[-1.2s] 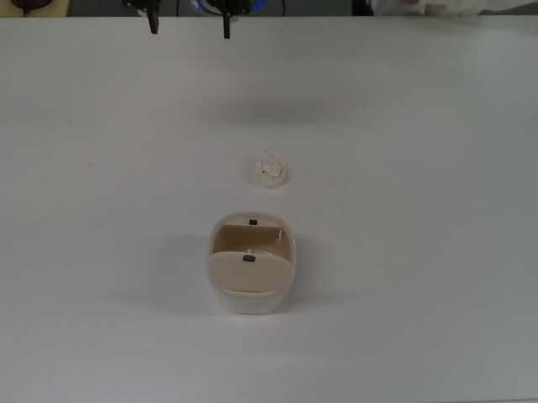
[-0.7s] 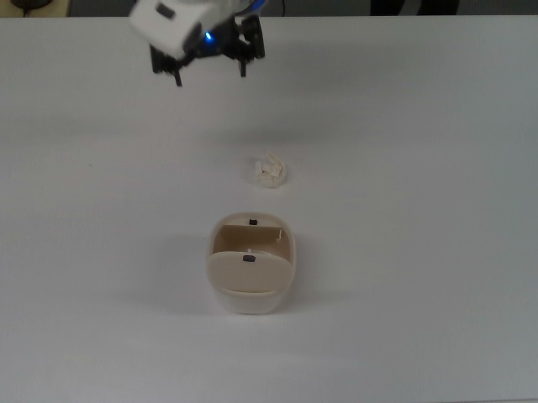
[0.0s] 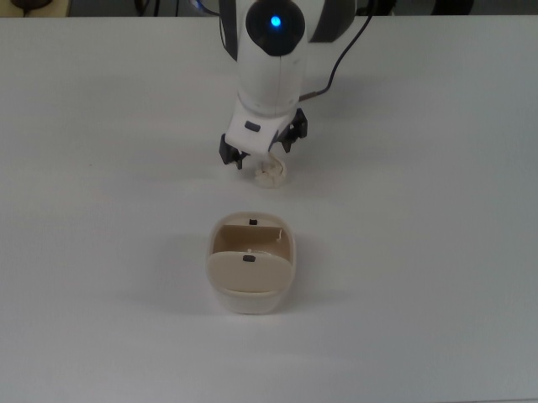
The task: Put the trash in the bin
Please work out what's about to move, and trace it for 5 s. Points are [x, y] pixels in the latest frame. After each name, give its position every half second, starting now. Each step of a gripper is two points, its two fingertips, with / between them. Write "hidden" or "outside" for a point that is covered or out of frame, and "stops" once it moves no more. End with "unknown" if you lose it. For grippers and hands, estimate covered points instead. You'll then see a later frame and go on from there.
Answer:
crumpled white paper ball: [271, 172] [271, 178] [272, 190] [272, 220] [274, 258] hidden hidden hidden hidden hidden hidden
gripper: [237, 169]/[281, 154] [250, 184]/[277, 174] [253, 190]/[274, 184] [253, 225]/[277, 222] [211, 223]/[267, 219] [199, 92]/[262, 96] [181, 36]/[245, 48] [174, 35]/[238, 46] [170, 34]/[233, 46] [162, 35]/[226, 48] [151, 33]/[214, 47]

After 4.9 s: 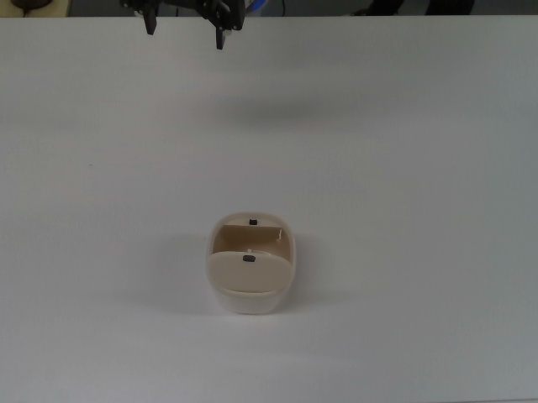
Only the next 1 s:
gripper: [151, 34]/[214, 48] [139, 29]/[201, 45] [137, 30]/[198, 47]

